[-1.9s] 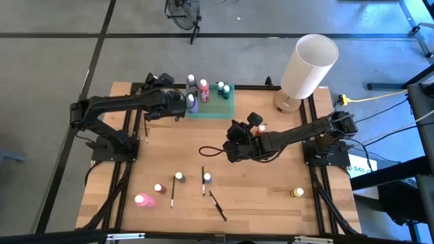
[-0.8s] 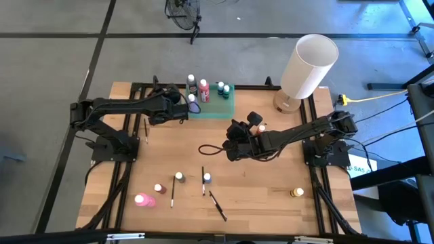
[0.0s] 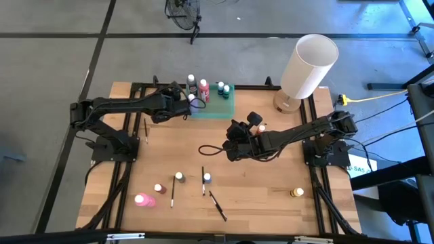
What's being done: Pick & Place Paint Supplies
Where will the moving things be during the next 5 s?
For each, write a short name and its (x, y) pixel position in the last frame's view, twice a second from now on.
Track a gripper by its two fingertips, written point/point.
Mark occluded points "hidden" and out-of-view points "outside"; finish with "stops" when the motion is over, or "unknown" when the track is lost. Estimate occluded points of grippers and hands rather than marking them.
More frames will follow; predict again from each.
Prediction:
robot's left gripper: (162, 86)/(160, 87) (162, 83)/(158, 86) (164, 94)/(164, 98) (156, 124)/(159, 127) (155, 131)/(159, 133) (154, 138)/(158, 141) (153, 148)/(154, 152) (153, 145)/(156, 153) (152, 158)/(156, 166) (136, 173)/(142, 181) (130, 185)/(138, 191)

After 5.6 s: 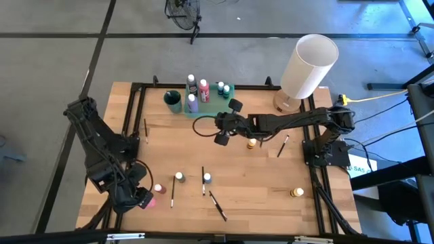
pink paint bottle: (144, 200) (144, 200) (144, 200) (144, 200) (144, 200) (144, 200) (144, 200) (143, 197) (143, 191) (147, 183) (148, 177)
robot's left gripper: (135, 193)/(144, 199) (135, 194)/(143, 200) (135, 196)/(143, 202) (135, 196)/(143, 203) (136, 195)/(144, 201) (135, 197)/(142, 203) (135, 196)/(141, 200) (134, 195)/(138, 199) (130, 184)/(134, 189) (139, 180)/(142, 185) (138, 179)/(141, 184)

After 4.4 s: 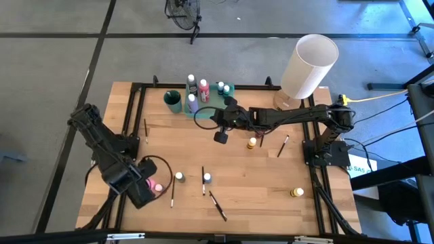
pink paint bottle: (146, 184) (148, 178) (150, 172) (158, 155) (167, 134) (182, 118) (199, 103) (208, 92) (208, 94) (207, 96) (205, 100)
robot's left gripper: (138, 181)/(142, 186) (136, 182)/(139, 187) (140, 172)/(143, 177) (150, 155)/(152, 161) (159, 132)/(161, 137) (174, 119)/(175, 124) (192, 98)/(192, 104) (199, 87)/(200, 92) (202, 89)/(203, 94) (200, 88)/(201, 93) (199, 94)/(200, 98)
robot's right gripper: (210, 118)/(210, 118) (211, 119)/(211, 119) (211, 118)/(211, 118) (211, 118)/(211, 118) (208, 126)/(208, 126) (211, 151)/(211, 151) (217, 163)/(217, 163) (218, 163)/(218, 163) (219, 167)/(219, 167) stops

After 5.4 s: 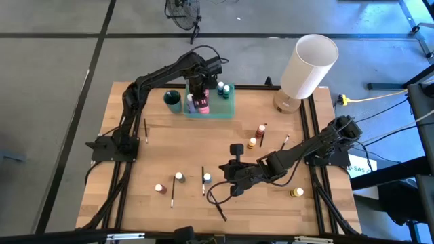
robot's left gripper: (198, 97)/(199, 101) (199, 99)/(199, 104) (199, 99)/(200, 105) (201, 99)/(202, 105) (202, 98)/(203, 105) (200, 95)/(202, 103) (201, 93)/(201, 104) (199, 94)/(199, 105) (198, 91)/(198, 102) (195, 92)/(198, 104) (183, 99)/(184, 112)
robot's right gripper: (220, 167)/(220, 167) (220, 167)/(220, 167) (220, 167)/(220, 167) (220, 167)/(220, 167) (220, 167)/(220, 167) (221, 167)/(221, 167) (221, 167)/(221, 167) (221, 167)/(221, 167) (221, 167)/(221, 167) (225, 175)/(225, 175) (255, 169)/(255, 169)

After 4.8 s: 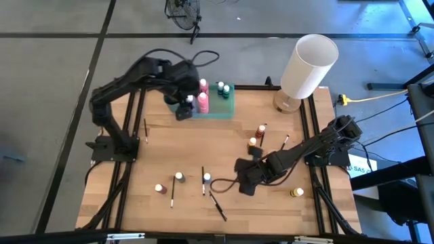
robot's left gripper: (191, 95)/(193, 107) (170, 104)/(172, 117) (165, 109)/(165, 123) (165, 125)/(163, 138) (163, 125)/(160, 138) stops
robot's right gripper: (240, 171)/(240, 171) (269, 167)/(269, 167) (273, 167)/(276, 165) (283, 168)/(287, 166) (280, 170)/(287, 166) (281, 157)/(294, 152) (294, 139)/(307, 141) (289, 137)/(301, 142) (283, 133)/(295, 138) (279, 137)/(291, 141) (279, 135)/(290, 140)

